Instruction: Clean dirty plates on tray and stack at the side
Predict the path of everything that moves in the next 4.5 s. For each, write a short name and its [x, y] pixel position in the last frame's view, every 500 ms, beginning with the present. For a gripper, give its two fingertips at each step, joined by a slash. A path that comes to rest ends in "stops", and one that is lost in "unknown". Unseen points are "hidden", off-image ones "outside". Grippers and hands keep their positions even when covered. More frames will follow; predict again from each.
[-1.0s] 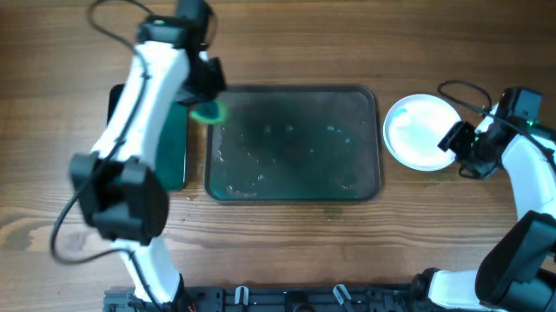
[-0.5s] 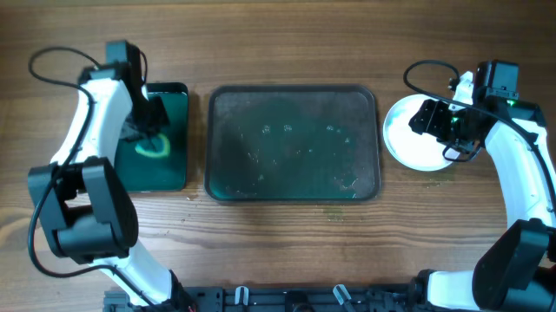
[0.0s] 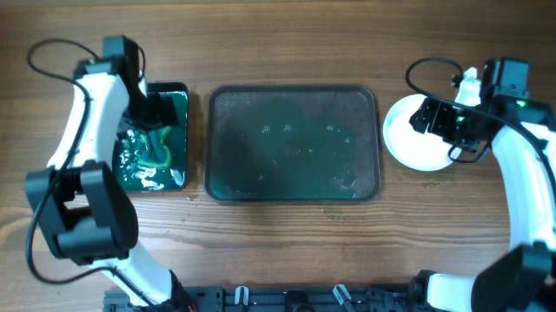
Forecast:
robot's left gripper: [129, 135]/[170, 125] [99, 104]/[149, 91] [99, 105]/[149, 91] [99, 105]/[149, 92] [99, 105]/[149, 92] [97, 101]/[147, 88] [110, 97]/[164, 89] [136, 163]/[181, 158] [140, 168]/[185, 163] [140, 168]/[185, 163]
robot's right gripper: [412, 119]/[445, 131] [436, 127]/[488, 130] [439, 127]/[494, 128] [394, 153]/[442, 143] [386, 164]/[431, 157] stops

